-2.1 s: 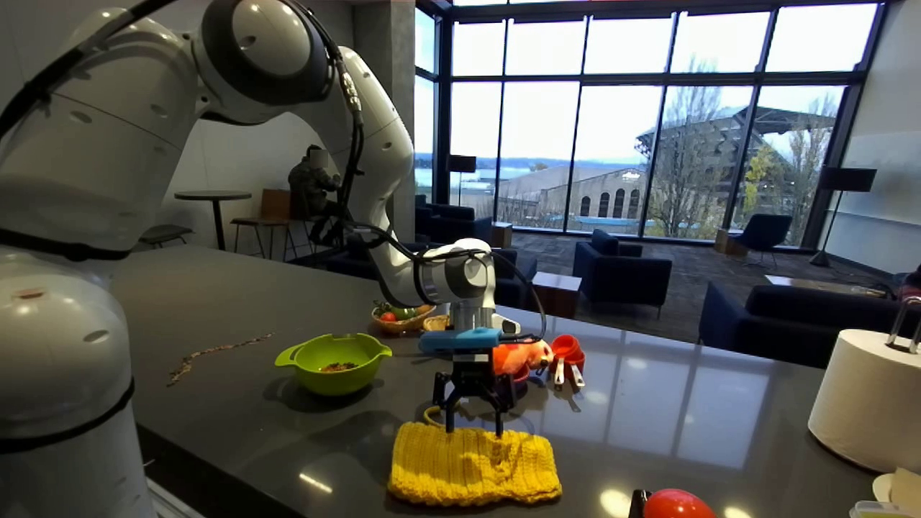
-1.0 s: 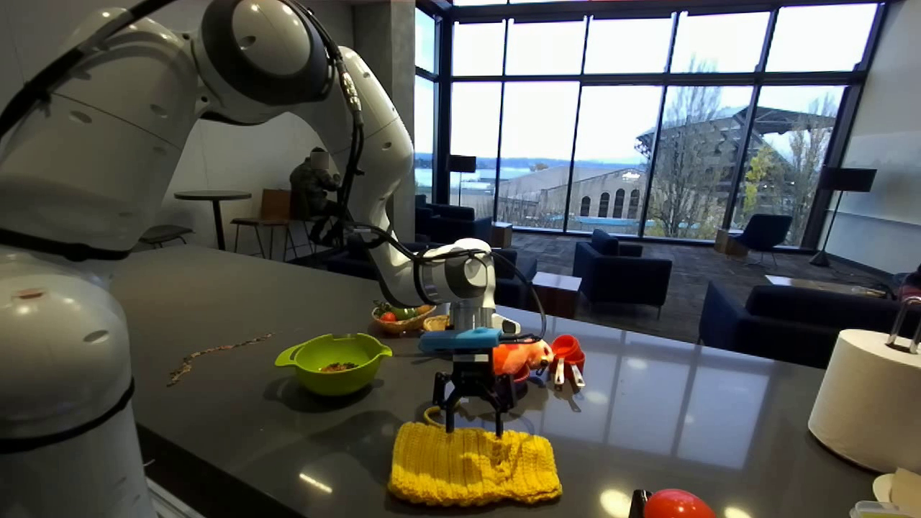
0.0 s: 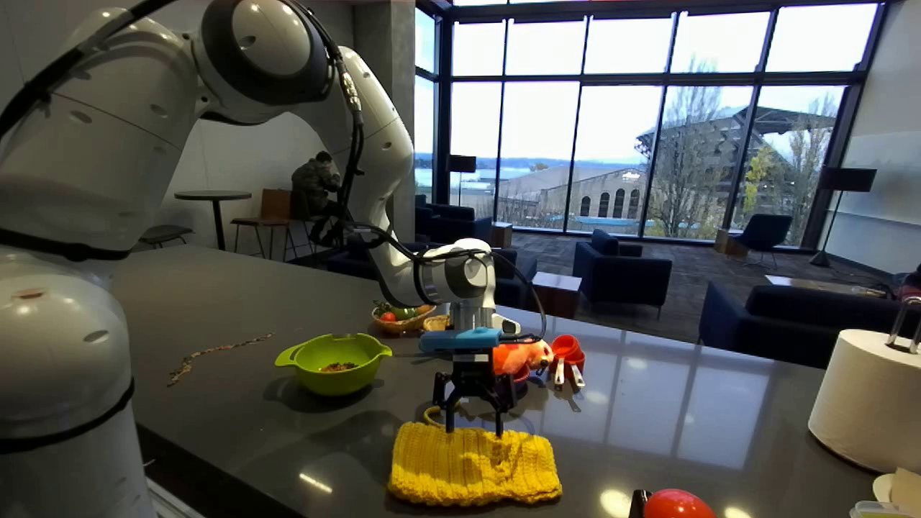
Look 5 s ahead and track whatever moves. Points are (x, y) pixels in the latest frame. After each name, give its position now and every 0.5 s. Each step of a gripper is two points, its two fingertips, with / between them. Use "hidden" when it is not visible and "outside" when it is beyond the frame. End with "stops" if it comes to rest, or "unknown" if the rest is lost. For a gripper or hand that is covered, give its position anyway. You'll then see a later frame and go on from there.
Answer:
yellow knitted cloth: (473, 466) (473, 466) (473, 466) (473, 466) (473, 466) (473, 466) (473, 466) (475, 465) (480, 462) (495, 458) (494, 455)
gripper: (500, 434)/(454, 431) (499, 434)/(453, 431) (512, 431)/(466, 429) (534, 442)/(488, 432) (532, 441)/(491, 425) (541, 440)/(500, 424) (548, 450)/(507, 433) (548, 456)/(519, 444) (540, 447)/(534, 444) (552, 433)/(548, 432) (542, 422)/(538, 421)

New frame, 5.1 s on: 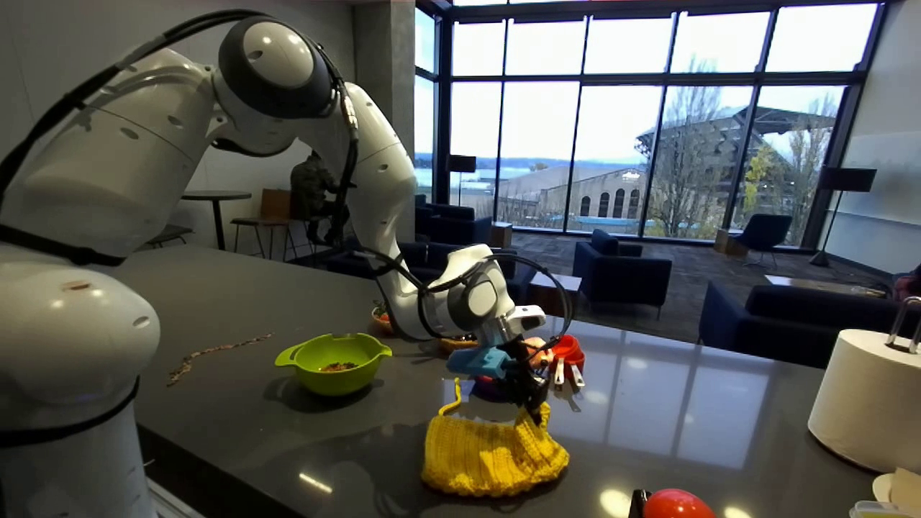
yellow knitted cloth: (494, 455) (486, 453) (474, 452) (459, 451) stops
gripper: (538, 421)/(535, 420) (522, 410)/(518, 409) (492, 412)/(488, 412) (458, 407)/(455, 406) (452, 407)/(437, 403) (460, 401)/(431, 393) (476, 404)/(445, 395) (475, 411)/(444, 399) (459, 414)/(428, 400) (462, 419)/(430, 402) (465, 434)/(433, 414)

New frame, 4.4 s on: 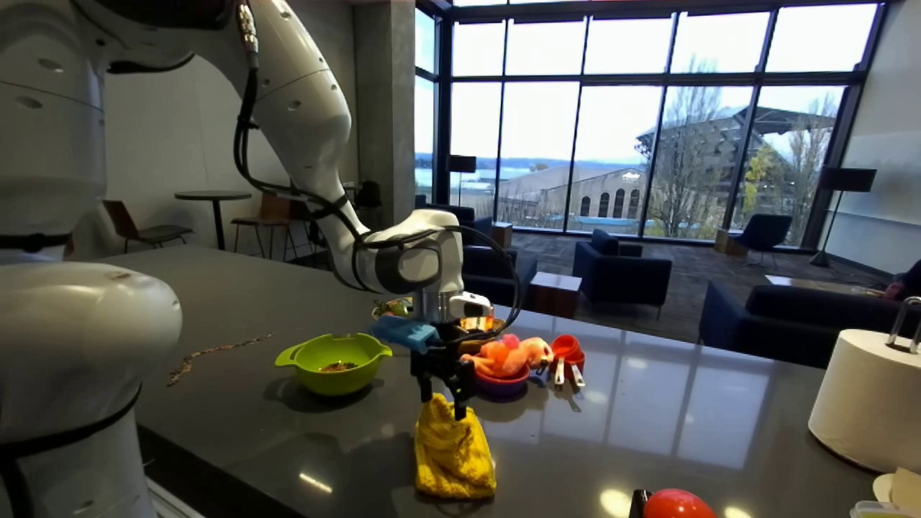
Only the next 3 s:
gripper: (461, 417)/(429, 401) (465, 430)/(433, 410) (464, 455)/(433, 431) (467, 461)/(434, 438) (468, 450)/(431, 431) (475, 424)/(434, 410) (471, 408)/(427, 399)

